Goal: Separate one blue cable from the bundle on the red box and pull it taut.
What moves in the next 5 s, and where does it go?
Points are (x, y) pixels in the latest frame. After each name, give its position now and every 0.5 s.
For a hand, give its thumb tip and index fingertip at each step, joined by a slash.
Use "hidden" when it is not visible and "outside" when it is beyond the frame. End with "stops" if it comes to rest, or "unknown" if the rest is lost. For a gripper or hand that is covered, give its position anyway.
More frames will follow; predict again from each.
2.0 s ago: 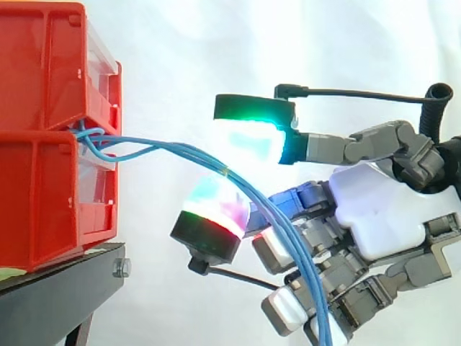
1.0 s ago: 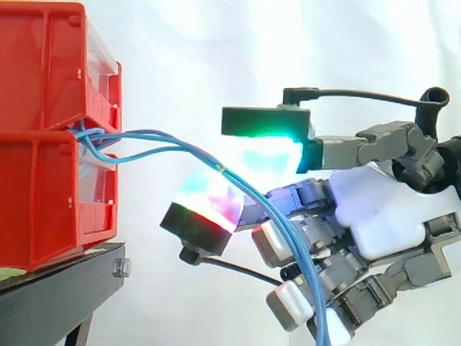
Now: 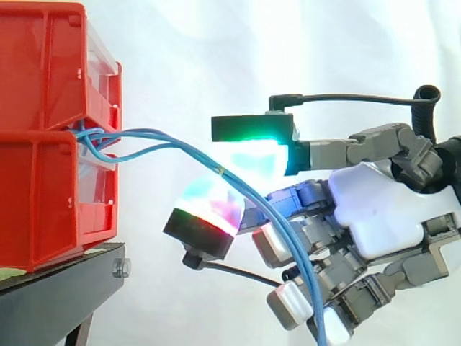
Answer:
blue cable: (239, 185) (245, 190) (272, 176) (226, 195) (180, 214) (152, 225) (150, 227) (148, 227) (150, 227) (157, 226) (165, 221)
blue cable: (236, 185) (242, 192) (262, 181) (218, 197) (174, 214) (147, 223) (149, 223) (147, 223) (148, 223) (154, 222) (161, 220)
blue cable: (235, 180) (239, 186) (258, 174) (216, 194) (175, 215) (144, 226) (131, 224) (125, 223) (126, 223) (131, 224) (134, 224)
robot hand with glowing fingertips: (225, 166)/(202, 185) (228, 160)/(220, 190) (245, 113)/(243, 149) (243, 142)/(220, 194) (240, 171)/(196, 240) (229, 196)/(170, 271) (202, 212)/(142, 281) (184, 241)/(125, 304) (169, 266)/(118, 321) (176, 266)/(138, 317) (194, 246)/(163, 300)

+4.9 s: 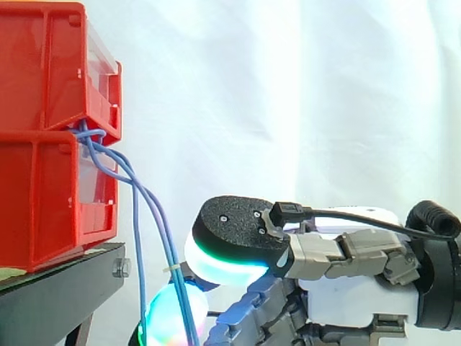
blue cable: (164, 223) (172, 210) (172, 203) (163, 211) (163, 216) (183, 204) (206, 199) (222, 196) (249, 175) (267, 170) (281, 175)
blue cable: (160, 222) (167, 212) (167, 205) (158, 213) (157, 221) (176, 206) (201, 197) (206, 200) (206, 201) (203, 204) (196, 209)
blue cable: (136, 225) (126, 220) (120, 218) (119, 220) (122, 221) (133, 220) (141, 220) (149, 219) (170, 218) (182, 217) (187, 215)
robot hand with glowing fingertips: (193, 255)/(166, 307) (195, 208)/(154, 273) (188, 183)/(136, 246) (174, 210)/(120, 250) (176, 248)/(124, 264) (193, 206)/(144, 234) (210, 157)/(168, 203) (213, 178)/(183, 195) (233, 158)/(207, 171) (247, 154)/(223, 165) (256, 161)/(234, 172)

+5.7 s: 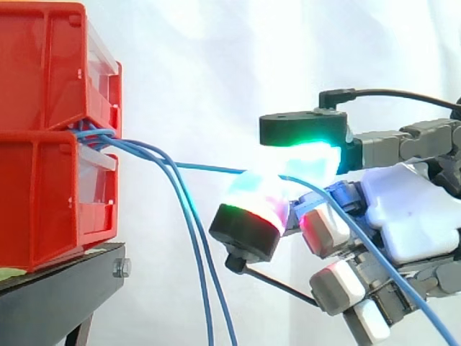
blue cable: (300, 182) (290, 160) (284, 144) (291, 150) (293, 150) (292, 149) (289, 149) (288, 152) (292, 174) (293, 187) (282, 195)
blue cable: (187, 215) (183, 215) (179, 215) (176, 215) (175, 215) (174, 215) (176, 215) (180, 215) (193, 216) (199, 216) (197, 217)
blue cable: (194, 213) (189, 211) (185, 209) (182, 209) (182, 209) (181, 209) (185, 209) (190, 209) (200, 212) (204, 215) (203, 219)
robot hand with glowing fingertips: (268, 169)/(249, 181) (265, 143)/(251, 162) (263, 123)/(252, 147) (262, 121)/(253, 147) (261, 107)/(251, 145) (267, 100)/(252, 145) (272, 113)/(254, 145) (274, 128)/(259, 150) (297, 166)/(284, 182) (312, 190)/(300, 202) (313, 204)/(300, 214)

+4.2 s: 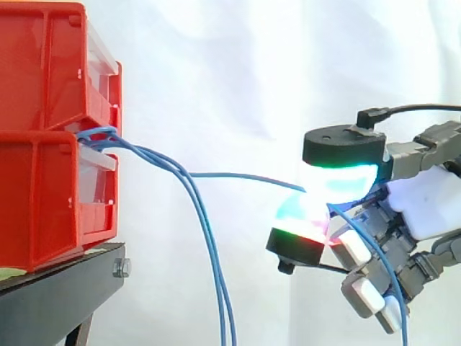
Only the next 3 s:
blue cable: (295, 187) (291, 187) (276, 200) (270, 204) stops
blue cable: (205, 215) (204, 215) (202, 221) (199, 223) (196, 223) stops
robot hand with glowing fingertips: (311, 187)/(298, 200) (313, 191)/(301, 203) (313, 213)/(299, 222) (312, 220)/(297, 228) stops

